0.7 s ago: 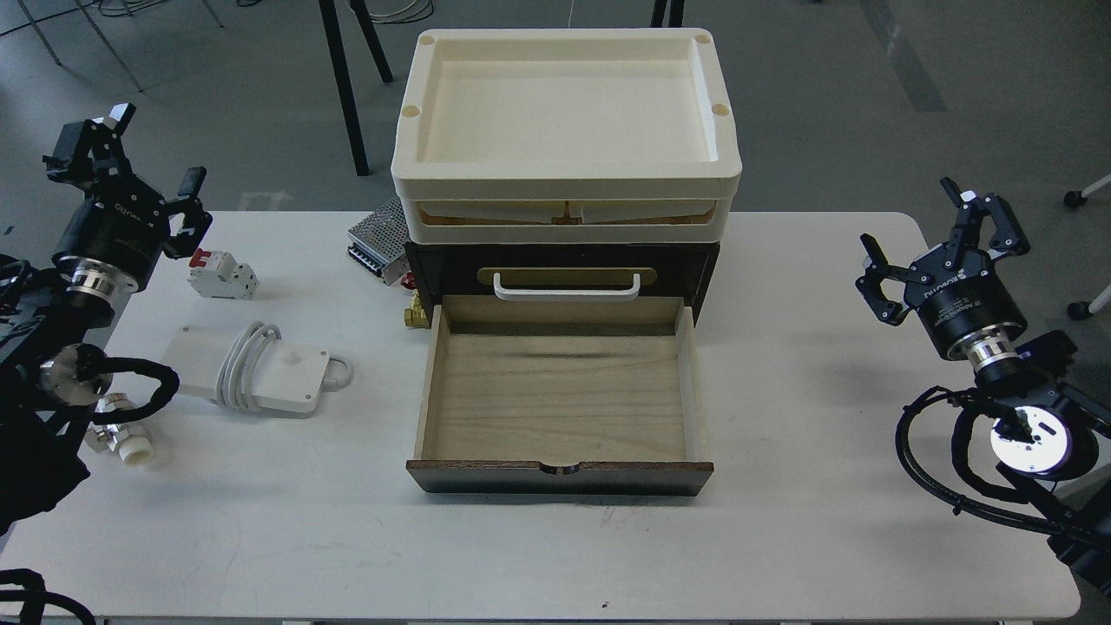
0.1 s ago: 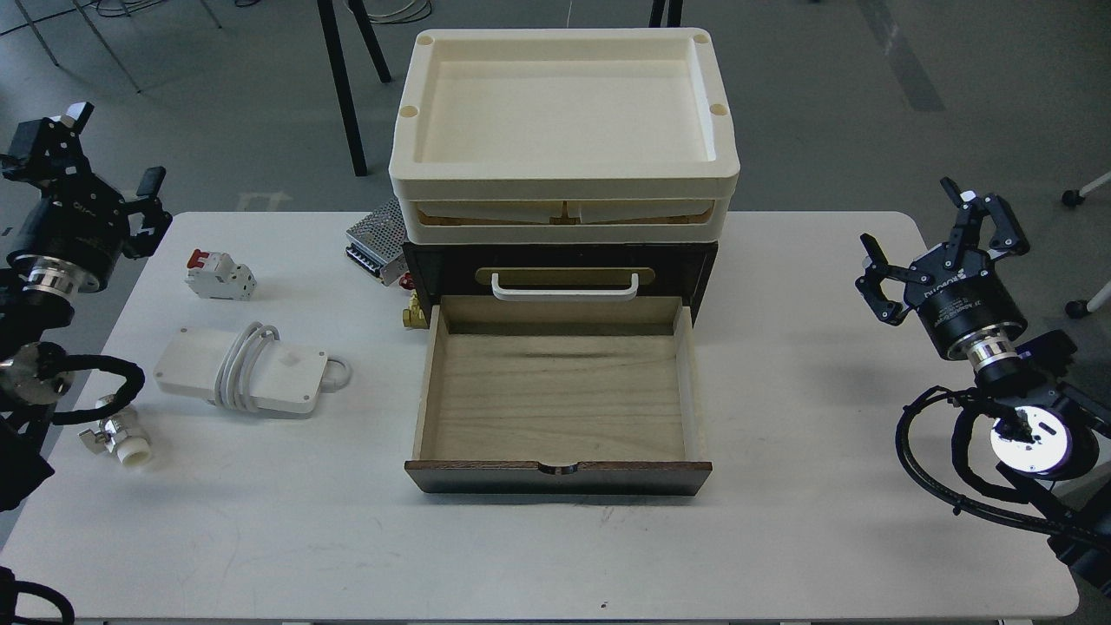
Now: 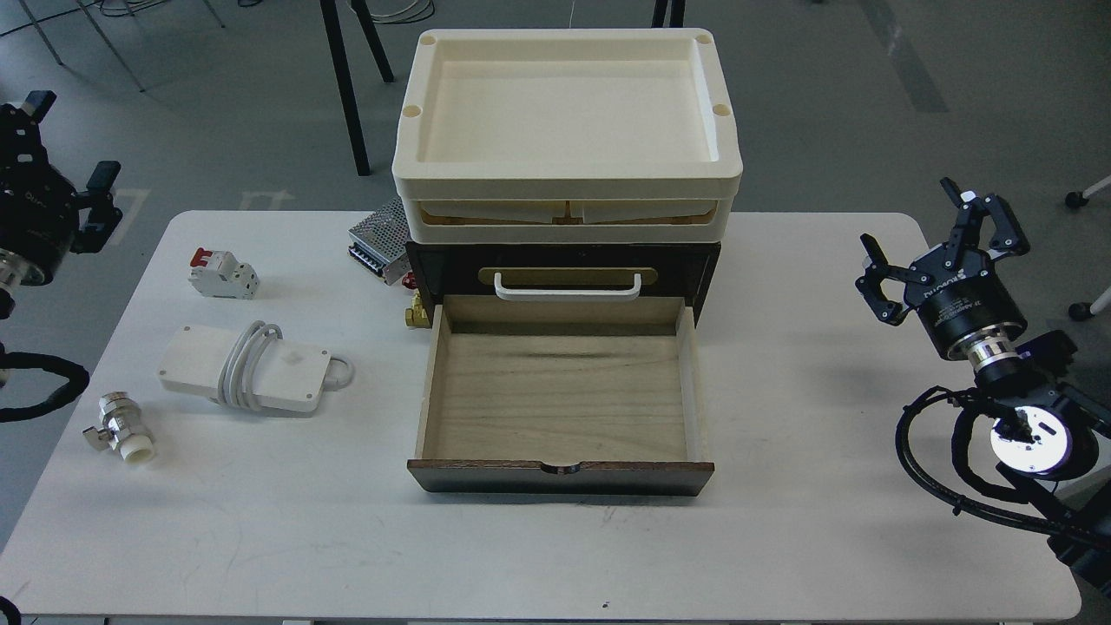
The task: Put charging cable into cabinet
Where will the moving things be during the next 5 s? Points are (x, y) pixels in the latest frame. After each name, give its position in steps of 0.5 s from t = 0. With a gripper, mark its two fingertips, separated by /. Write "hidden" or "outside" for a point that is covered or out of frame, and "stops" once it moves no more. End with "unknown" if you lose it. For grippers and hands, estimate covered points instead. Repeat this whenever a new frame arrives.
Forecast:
white power strip with coiled cable: (248, 370) (248, 370) (248, 370) (251, 368) (254, 367) (257, 370) (227, 345) (199, 254) (265, 130) (331, 7) (519, 196)
robot's left gripper: (62, 114)/(120, 173) (159, 118)/(144, 162) (262, 255)/(215, 257) (274, 356)/(227, 344) (268, 358)/(219, 348) (249, 358)/(238, 356) (223, 340)/(222, 340) (81, 224)/(81, 224) outside outside (514, 144)/(514, 144)

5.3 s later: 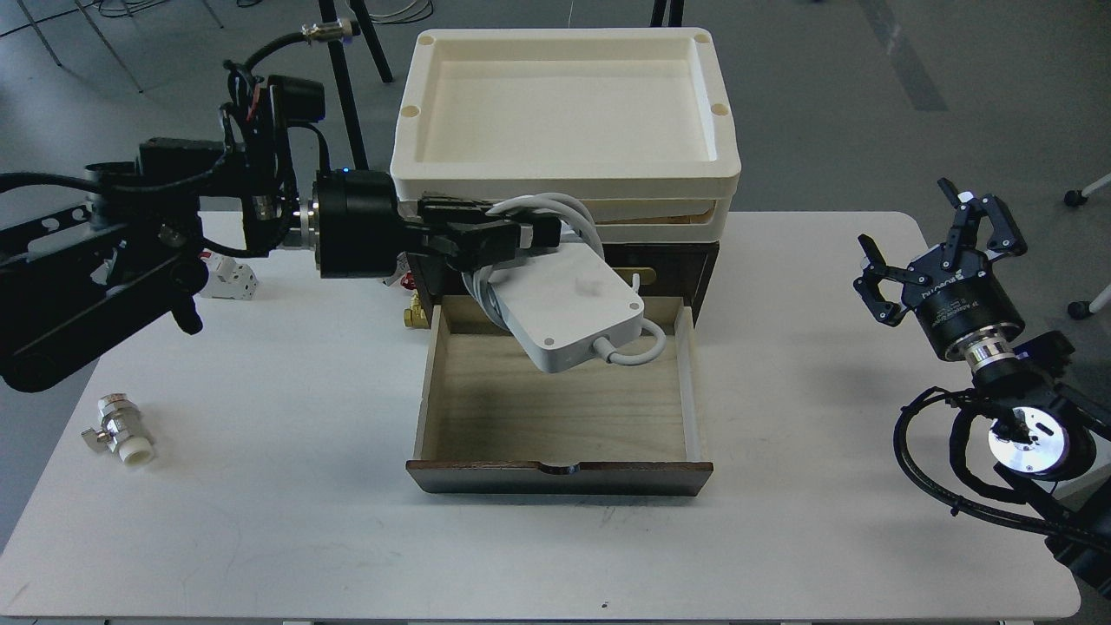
white power strip with coiled cable: (550, 288) (545, 368) (561, 378) (568, 380) (565, 383) (560, 377) (557, 387) (555, 389) (552, 398) stops
robot's left gripper: (545, 240)/(545, 240) (537, 328)/(537, 328) (554, 355)/(554, 355) (558, 345)/(558, 345) (559, 369)/(543, 365) (575, 356)/(535, 353) (569, 397)/(532, 390) (553, 385)/(514, 380) (539, 368)/(502, 359) (344, 230)/(335, 271) (151, 188)/(189, 250)
robot's right gripper: (937, 184)/(864, 235) (937, 184)/(864, 235) (937, 184)/(863, 235) (937, 184)/(863, 235) (937, 184)/(863, 235) (937, 184)/(864, 235) (937, 184)/(864, 234) (937, 184)/(863, 235) (937, 184)/(864, 235) (937, 184)/(863, 235) (902, 183)/(833, 237)

